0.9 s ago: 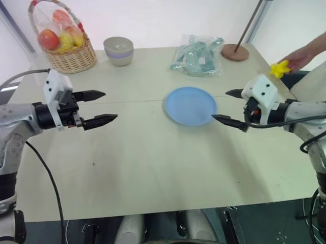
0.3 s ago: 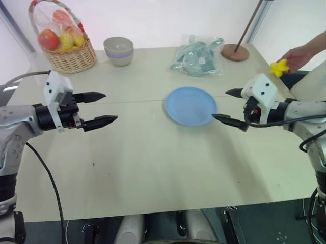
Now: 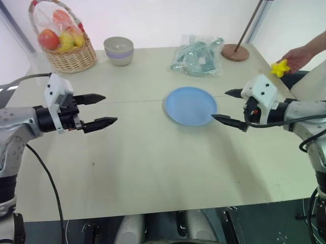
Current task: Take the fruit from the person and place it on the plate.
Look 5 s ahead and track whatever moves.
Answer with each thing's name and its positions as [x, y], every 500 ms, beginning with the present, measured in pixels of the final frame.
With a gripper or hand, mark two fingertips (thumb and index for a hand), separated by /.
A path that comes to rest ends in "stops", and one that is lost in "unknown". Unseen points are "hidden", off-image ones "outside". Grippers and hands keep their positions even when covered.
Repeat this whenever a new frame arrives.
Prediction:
yellow star fruit: [280, 68] [279, 53] [116, 17] [94, 29] [92, 36] [92, 40] [91, 39] [99, 40] [118, 52] [160, 80] [180, 99]
left gripper: [106, 98]/[118, 118] [106, 98]/[118, 118] [105, 95]/[118, 115] [85, 69]/[113, 76] [77, 53]/[107, 55] [79, 48]/[109, 48] [81, 46]/[107, 47] [88, 47]/[112, 49] [109, 57]/[128, 64] [154, 81]/[161, 92] [176, 95]/[180, 108]
right gripper: [225, 93]/[211, 115] [225, 93]/[211, 115] [226, 91]/[211, 112] [219, 84]/[203, 106] [216, 76]/[199, 97] [217, 77]/[201, 98] [218, 77]/[201, 98] [218, 83]/[202, 104] [219, 92]/[205, 115] [222, 90]/[209, 115] [220, 92]/[204, 116]
human hand: [277, 62]/[285, 72] [274, 48]/[280, 61] [119, 2]/[106, 2] [97, 15]/[87, 13] [97, 20]/[87, 19] [97, 24]/[87, 22] [96, 23]/[86, 21] [177, 48]/[173, 49] [276, 73]/[276, 81] [299, 79]/[298, 85] outside

